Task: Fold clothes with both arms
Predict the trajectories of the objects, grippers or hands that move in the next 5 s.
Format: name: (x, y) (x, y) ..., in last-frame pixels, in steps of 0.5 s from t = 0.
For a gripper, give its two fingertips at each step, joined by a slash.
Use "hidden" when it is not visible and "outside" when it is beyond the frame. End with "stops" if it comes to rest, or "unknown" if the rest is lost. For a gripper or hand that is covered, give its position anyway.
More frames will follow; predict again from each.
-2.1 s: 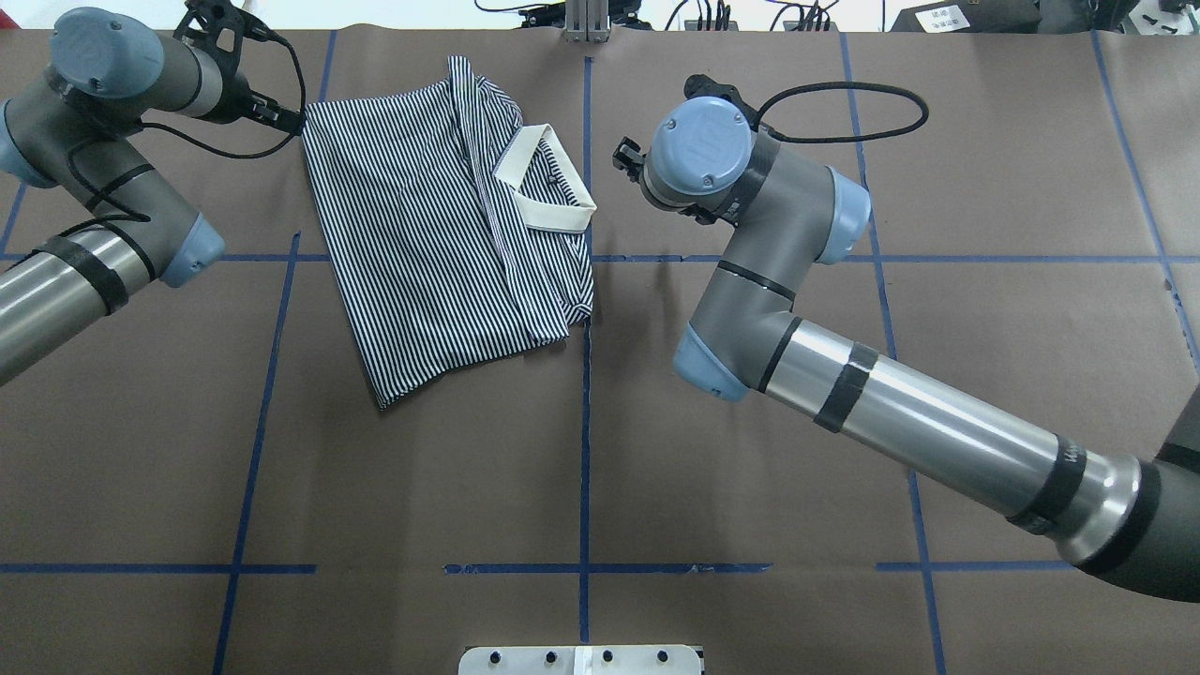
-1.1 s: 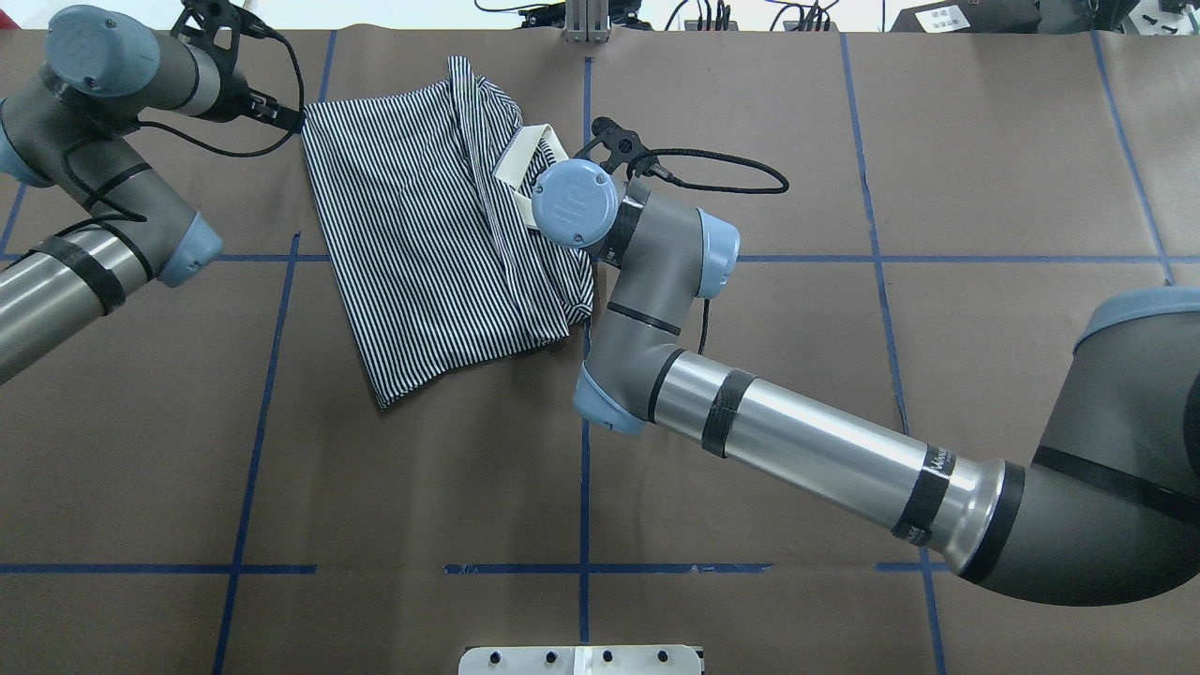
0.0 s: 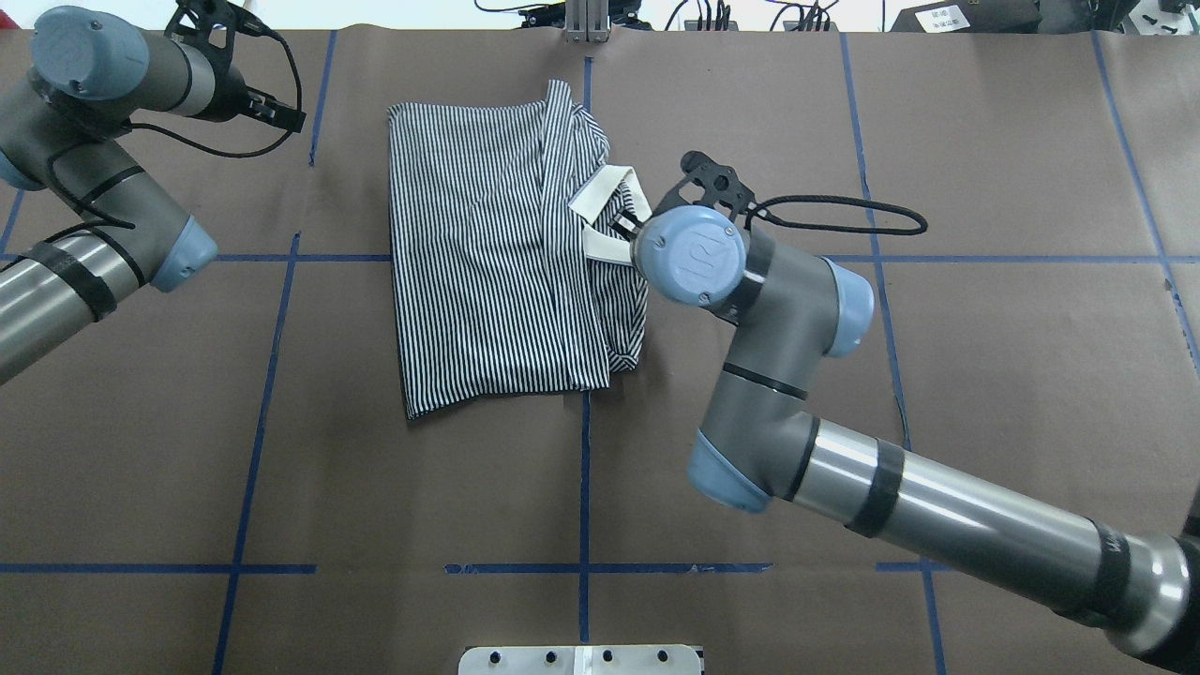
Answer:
striped shirt with white collar: (514, 253) (555, 275) (566, 281) stops
robot's left gripper: (242, 93)/(301, 120) (247, 92)/(305, 120) (249, 94)/(307, 121) (254, 99)/(311, 126) (258, 102)/(314, 129) (262, 108)/(318, 134) stops
robot's right gripper: (647, 246)/(650, 248) (702, 305)/(705, 307) (711, 314)/(745, 328) (727, 330)/(800, 328) (671, 306)/(744, 304) (657, 303)/(727, 273) (621, 340)/(681, 295) (589, 398)/(642, 352) (594, 431)/(638, 392) (608, 437)/(645, 404) (617, 425)/(634, 409)

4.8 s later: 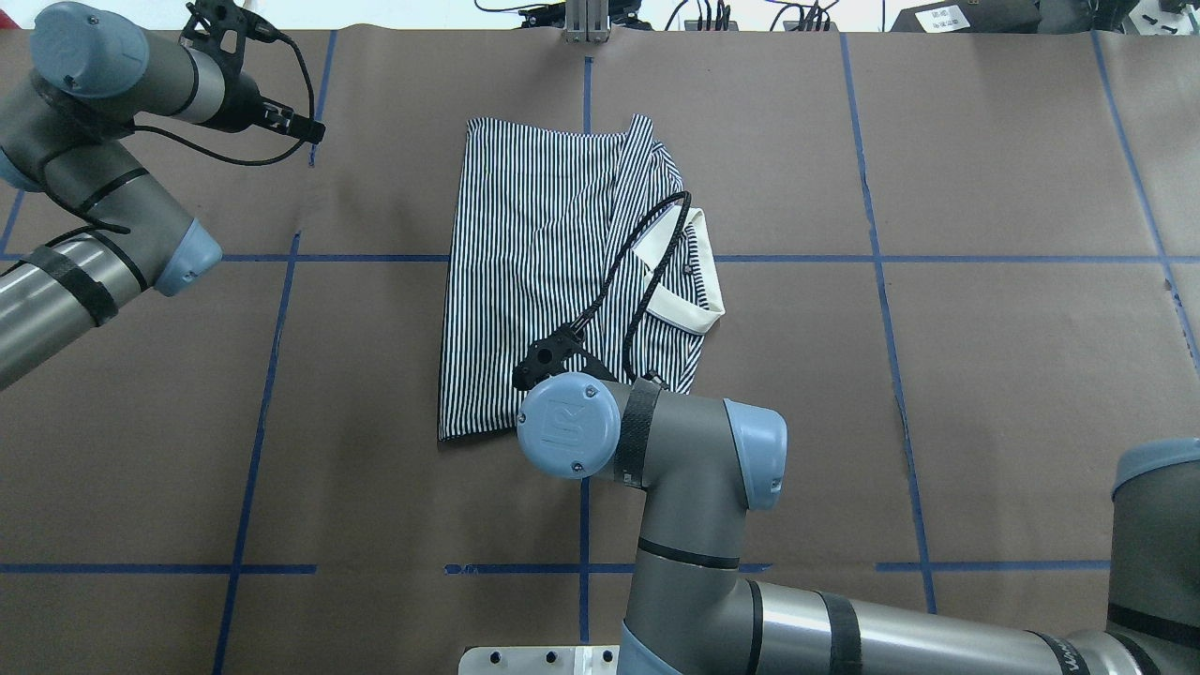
robot's right gripper: (616, 429)/(637, 410) (616, 423)/(633, 407) (619, 419)/(631, 408) (633, 407)/(634, 406) (689, 418)/(690, 418) (691, 435)/(708, 424) (658, 403)/(721, 367) (611, 357)/(668, 324) (633, 359)/(663, 338) (644, 358)/(664, 344) (650, 358)/(661, 350)

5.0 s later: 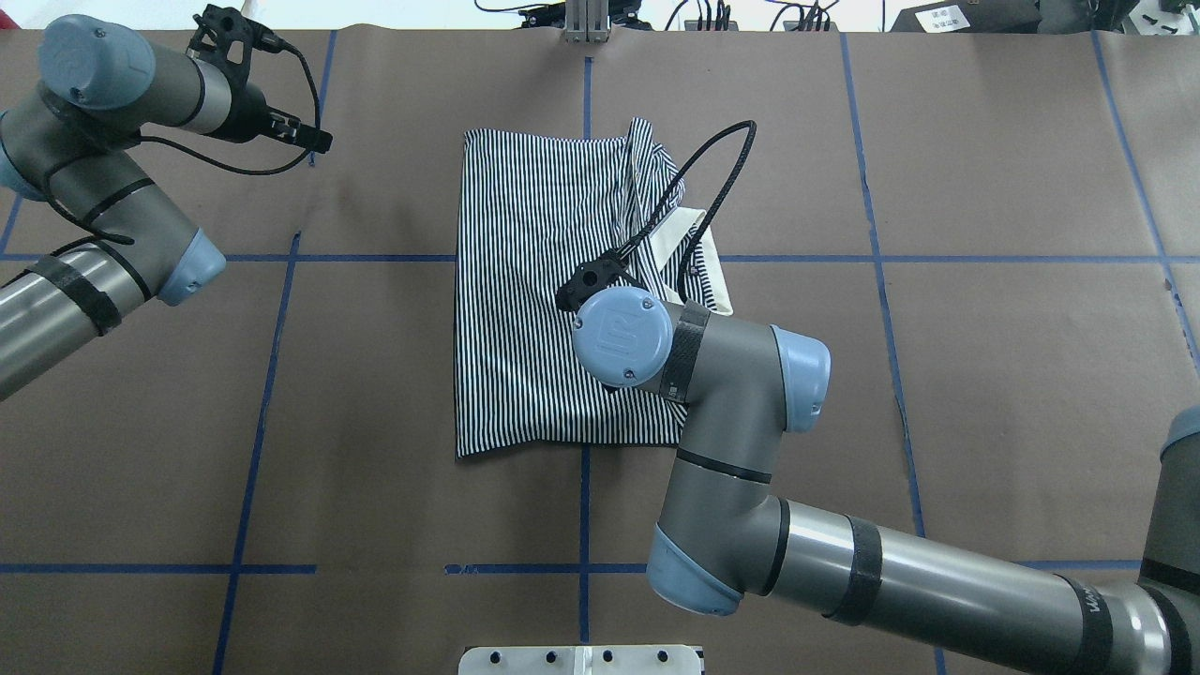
robot's left gripper: (274, 120)/(329, 144) (277, 119)/(332, 141) (277, 118)/(332, 140) (278, 119)/(333, 141) (278, 120)/(334, 142) (279, 122)/(334, 143) (304, 141)/(358, 154) (382, 252)/(437, 247) (454, 384)/(489, 368) (463, 425)/(493, 409) (463, 437)/(493, 421)
robot's right gripper: (650, 358)/(661, 349) (647, 364)/(661, 353) (653, 359)/(653, 359) (687, 338)/(687, 338) (725, 366)/(725, 366) (680, 361)/(731, 335) (660, 324)/(732, 316) (687, 310)/(753, 331) (720, 307)/(780, 336) stops

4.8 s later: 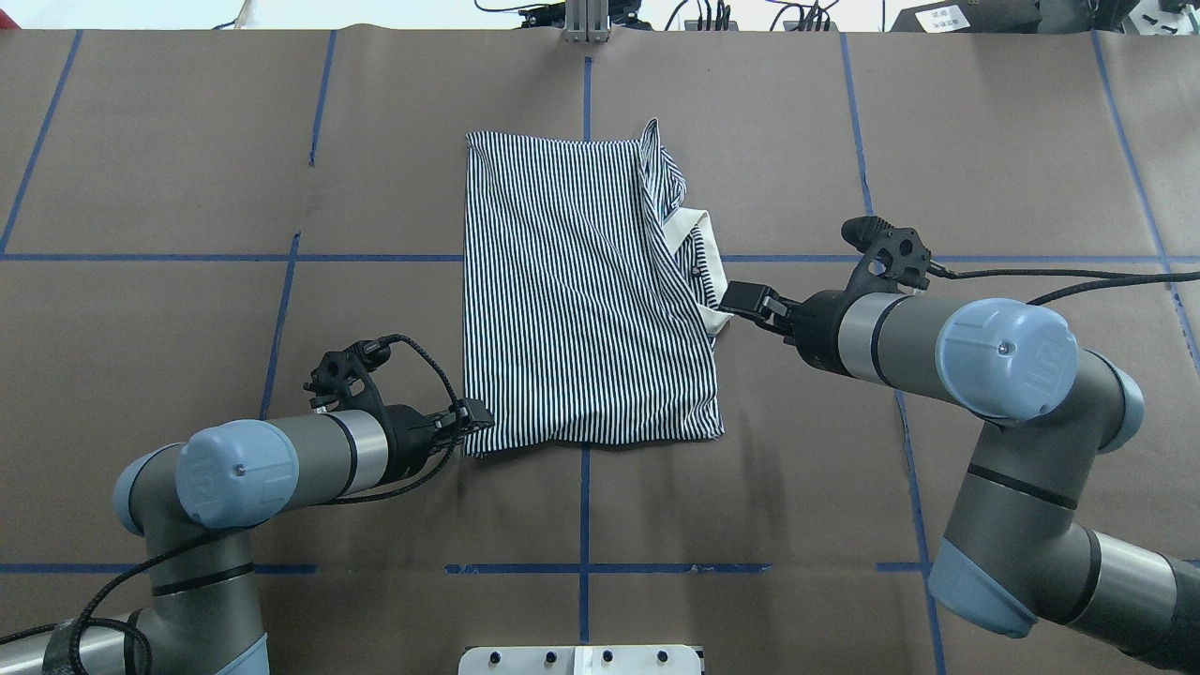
robot's left gripper: (462, 433)/(492, 417) (465, 445)/(495, 429) (469, 450)/(498, 435) (480, 446)/(491, 441) (486, 443)/(487, 443) stops
robot's right gripper: (724, 303)/(784, 333) (725, 303)/(784, 334) (725, 303)/(785, 334) (725, 303)/(784, 334) (718, 310)/(772, 345) (668, 364)/(708, 397) (643, 389)/(685, 421) (644, 394)/(686, 424) (635, 393)/(677, 424) (636, 395)/(676, 424) (646, 405)/(655, 411)

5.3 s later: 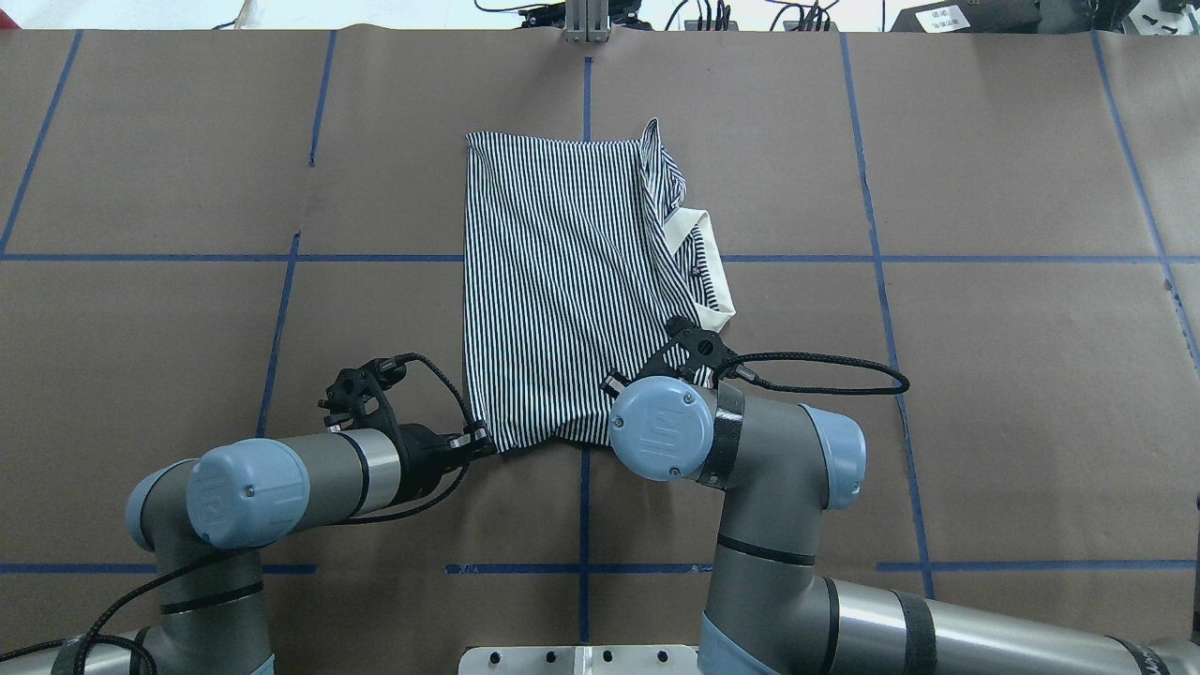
striped shirt with white collar: (587, 294) (586, 302) (586, 354) (589, 370) (593, 355) (593, 348) (593, 341) (595, 333) (599, 327) stops
robot's left gripper: (492, 444)/(493, 443) (495, 443)/(496, 442) (488, 454)/(490, 453) (483, 472)/(484, 472) (491, 391)/(493, 390) (492, 300)/(494, 299) (499, 250)/(501, 249) (496, 247)/(497, 247) (459, 238)/(492, 237) (389, 223)/(451, 229) (387, 223)/(449, 228)
robot's right gripper: (649, 407)/(651, 408) (645, 403)/(647, 405) (656, 440)/(659, 442) (671, 460)/(673, 462) (662, 370)/(665, 372) (645, 317)/(647, 318) (649, 287)/(651, 288) (653, 271)/(655, 273) (624, 250)/(654, 268) (577, 264)/(642, 287) (572, 307)/(639, 317)

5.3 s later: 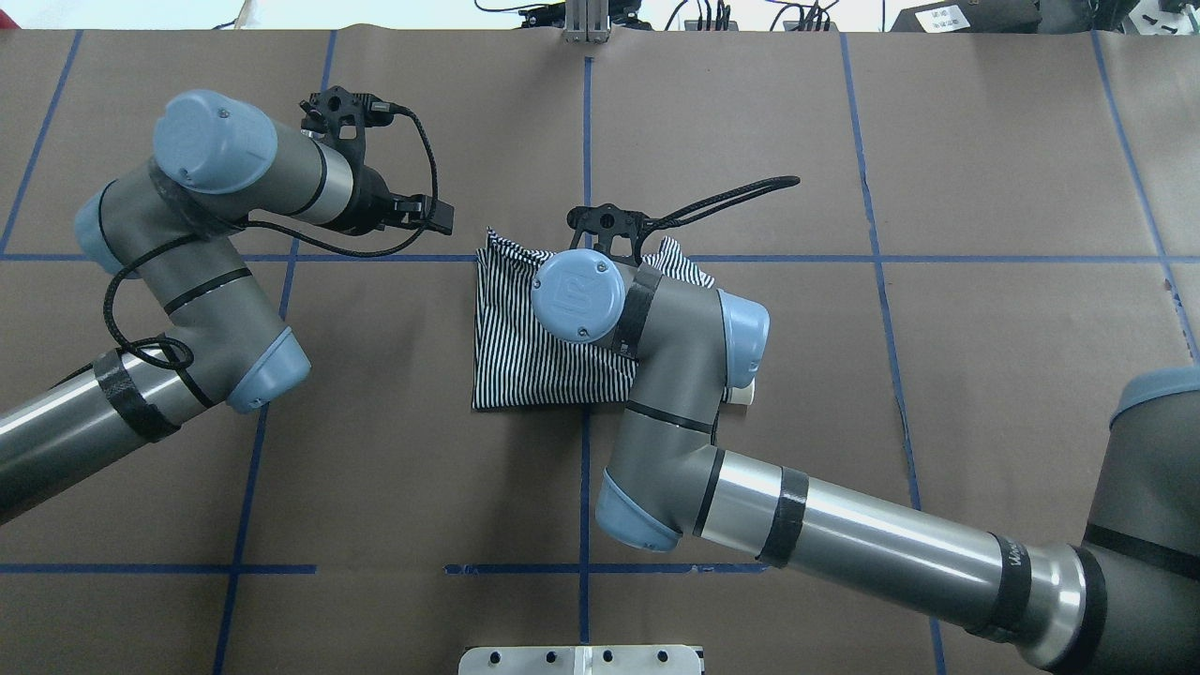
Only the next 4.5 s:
robot's right gripper: (582, 302)/(647, 309) (599, 237)/(661, 246) (624, 157)/(686, 170) (641, 163)/(709, 176) (685, 221)/(756, 231) (664, 291)/(735, 302) (670, 333)/(738, 344) (667, 355)/(733, 366) (664, 348)/(730, 359) (691, 297)/(762, 309)

